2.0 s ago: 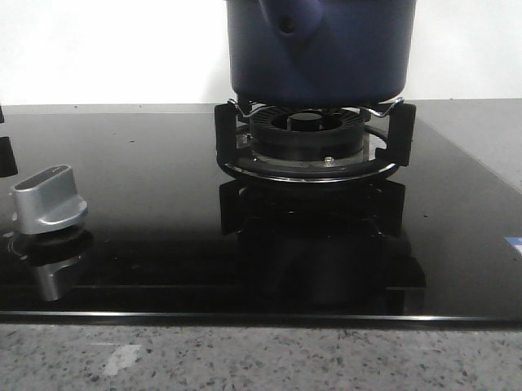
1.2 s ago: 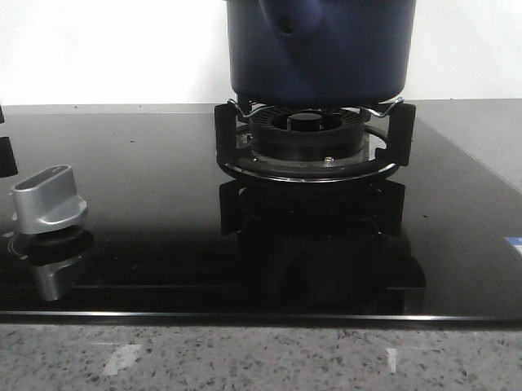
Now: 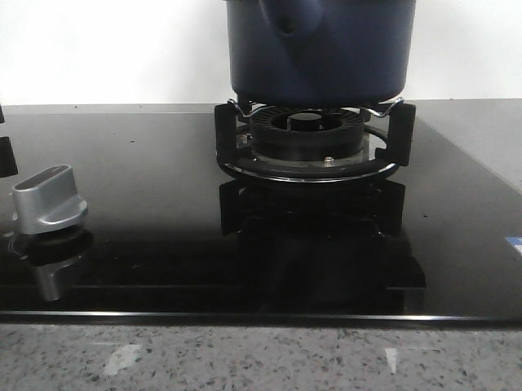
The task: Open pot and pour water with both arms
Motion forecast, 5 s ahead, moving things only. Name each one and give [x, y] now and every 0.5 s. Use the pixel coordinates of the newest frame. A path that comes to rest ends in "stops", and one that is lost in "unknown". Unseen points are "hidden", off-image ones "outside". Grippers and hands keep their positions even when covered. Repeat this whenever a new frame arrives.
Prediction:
blue bowl: hidden hidden hidden hidden [520, 7] [514, 104] [519, 109] stops

